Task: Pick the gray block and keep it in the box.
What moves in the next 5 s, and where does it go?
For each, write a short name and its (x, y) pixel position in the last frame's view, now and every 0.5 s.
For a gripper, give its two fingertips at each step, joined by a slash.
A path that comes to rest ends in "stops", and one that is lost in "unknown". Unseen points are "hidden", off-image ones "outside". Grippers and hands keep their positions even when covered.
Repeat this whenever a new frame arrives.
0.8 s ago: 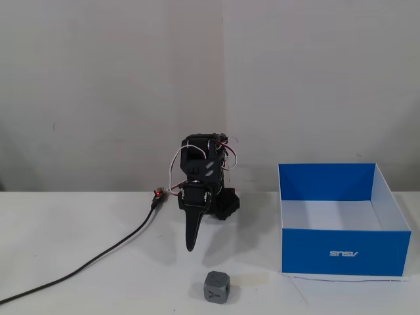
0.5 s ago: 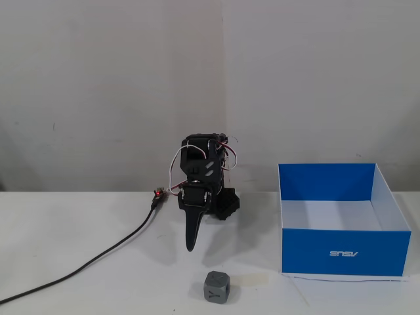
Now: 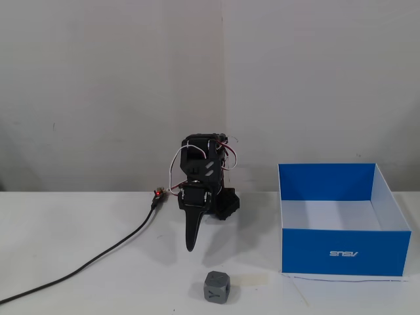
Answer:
gray block: (217, 287) (217, 287) (217, 287) (217, 287) (217, 287) (217, 287) (217, 287) (217, 287) (216, 285) (224, 275) (294, 217)
gripper: (193, 251)/(193, 251) (193, 251)/(193, 251) (193, 251)/(193, 251) (196, 251)/(196, 251) (203, 244)/(203, 244) (205, 246)/(204, 247) (218, 260)/(208, 275) (226, 275)/(218, 292) (221, 284)/(216, 294) (226, 281)/(221, 290) (302, 221)/(307, 224)

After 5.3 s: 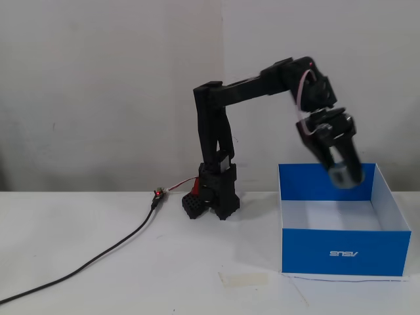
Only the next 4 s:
gray block: (345, 175) (345, 234) stops
gripper: (344, 181)/(355, 182) (329, 185)/(358, 192) (292, 191)/(293, 191) (194, 238)/(194, 238) (199, 249)/(199, 249) (200, 255)/(200, 255) (194, 251)/(194, 251) stops

